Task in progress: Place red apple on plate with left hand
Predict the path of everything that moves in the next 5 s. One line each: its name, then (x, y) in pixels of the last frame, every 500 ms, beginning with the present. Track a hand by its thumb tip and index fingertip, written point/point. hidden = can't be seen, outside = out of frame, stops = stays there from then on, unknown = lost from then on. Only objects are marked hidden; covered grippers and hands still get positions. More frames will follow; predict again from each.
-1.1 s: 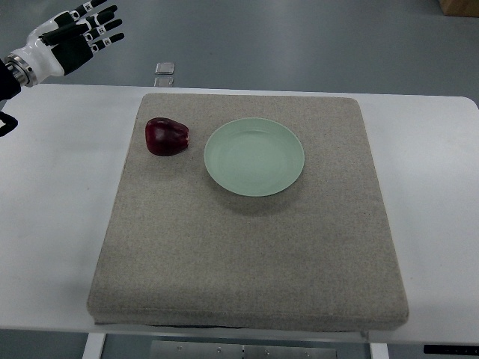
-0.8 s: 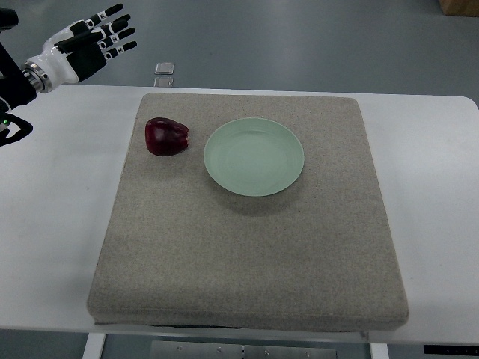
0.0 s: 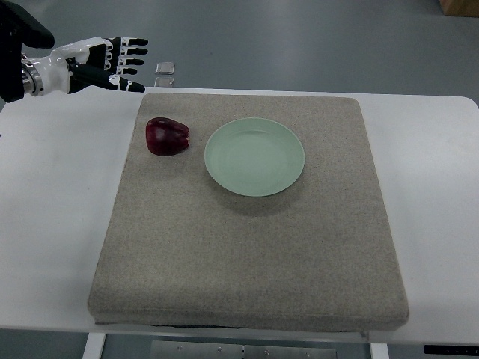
dark red apple: (167, 137) (166, 137) (168, 137) (170, 139) (169, 139) (167, 136) (159, 90) (188, 53) (240, 84) (249, 128) (241, 146)
black and white robot hand: (144, 89)/(147, 42) (142, 126)/(166, 73) (148, 155)/(177, 108) (158, 163)/(186, 118) (163, 161)/(190, 118) (162, 158)/(185, 125) (155, 115)/(177, 79) (185, 82)/(210, 40) (234, 112)/(264, 72) (241, 152)/(270, 118) (234, 169)/(261, 135)

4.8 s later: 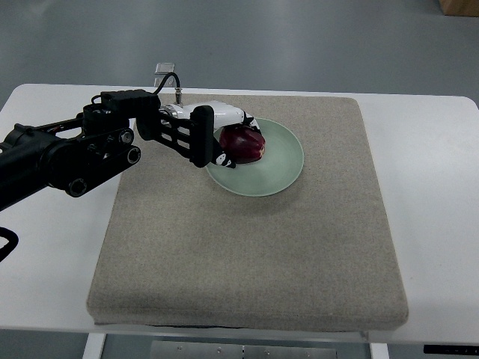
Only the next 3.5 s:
black and white robot hand: (234, 166)/(261, 133) (234, 173)/(260, 139) (233, 174)/(270, 128) (197, 124)/(218, 88) (161, 74)/(166, 48) (140, 48)/(138, 31) (138, 52)/(138, 37) (134, 55)/(134, 40)

